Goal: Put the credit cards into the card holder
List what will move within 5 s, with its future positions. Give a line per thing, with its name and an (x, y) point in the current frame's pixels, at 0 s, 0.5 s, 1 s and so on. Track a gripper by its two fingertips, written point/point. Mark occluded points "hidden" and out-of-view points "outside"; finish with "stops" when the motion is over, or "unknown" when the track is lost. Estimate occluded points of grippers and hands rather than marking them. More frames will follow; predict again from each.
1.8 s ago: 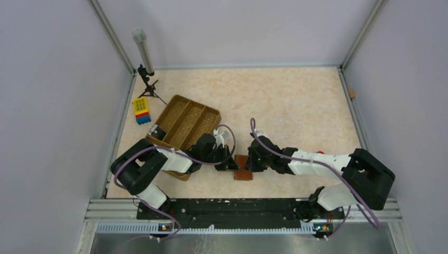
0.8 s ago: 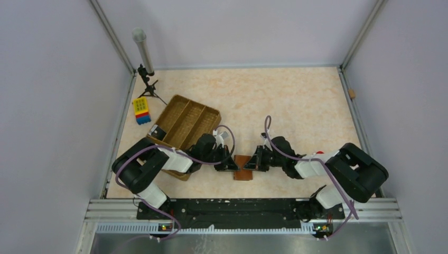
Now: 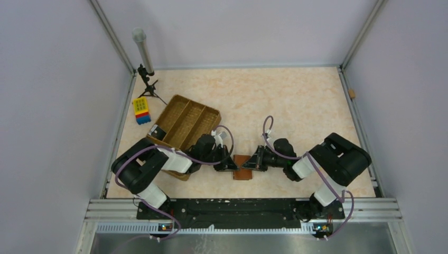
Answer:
brown leather card holder: (242, 167) (242, 166) (242, 166) (245, 162) (248, 159) stops
robot's left gripper: (238, 169)/(238, 169) (223, 164)/(232, 163) (202, 142)/(213, 139) (176, 134)/(191, 130) (169, 133)/(187, 128) (162, 133)/(181, 128) (172, 136)/(191, 134) (174, 136)/(193, 135) (175, 136)/(193, 136) stops
robot's right gripper: (243, 167)/(243, 167) (242, 164)/(242, 164) (240, 164)/(241, 164) (238, 160)/(238, 160) (242, 140)/(244, 140) (260, 138)/(269, 138) (252, 158)/(257, 158) (249, 154)/(253, 154) (250, 155)/(251, 155) stops

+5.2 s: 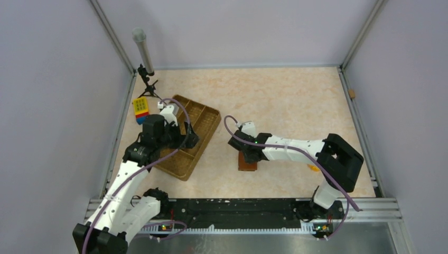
robot's left gripper: (181, 138)/(198, 138) (180, 138)/(198, 138) (185, 139)/(203, 140) (215, 153)/(230, 153) (223, 156)/(238, 152) (229, 154)/(239, 150) (232, 153)/(240, 150) (233, 152)/(240, 149) (236, 151)/(241, 149) (238, 151)/(242, 149) (234, 156)/(241, 155)
robot's right gripper: (251, 158)/(253, 157) (249, 158)/(254, 156) (249, 156)/(249, 156) (243, 154)/(257, 151) (250, 152)/(265, 149) (246, 154)/(254, 152) (244, 156)/(250, 154) (247, 151)/(248, 151) (250, 152)/(250, 152) (250, 155)/(250, 155) (253, 155)/(253, 155)

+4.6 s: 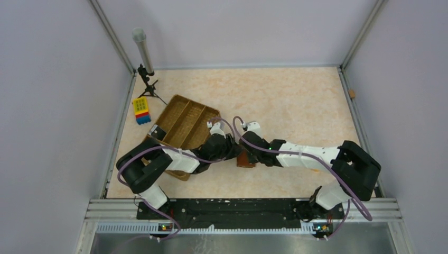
brown leather card holder: (246, 155) (246, 156) (248, 155) (250, 154) (250, 154) (252, 152) (253, 149) (254, 147) (255, 145) (257, 143) (258, 142)
robot's left gripper: (236, 151)/(242, 149) (235, 157)/(242, 156) (240, 155)/(245, 155) (241, 155)/(246, 154) (241, 155)/(246, 154) (241, 154)/(246, 154) (241, 154)/(246, 154) (238, 154)/(244, 154) (245, 137)/(250, 136) (248, 133)/(253, 133) (240, 138)/(249, 139)
robot's right gripper: (251, 155)/(251, 155) (253, 155)/(253, 155) (251, 153)/(251, 153) (253, 154)/(253, 154) (253, 152)/(253, 152) (253, 152)/(253, 152) (256, 150)/(256, 150) (256, 148)/(256, 148) (256, 146)/(256, 146) (258, 143)/(258, 143) (261, 142)/(264, 143)

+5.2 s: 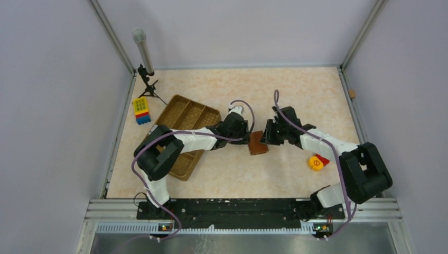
robot's left gripper: (241, 139)/(249, 139) (240, 139)/(249, 139) (242, 139)/(250, 139) (243, 138)/(251, 138) (246, 140)/(254, 139) (252, 144)/(255, 143) stops

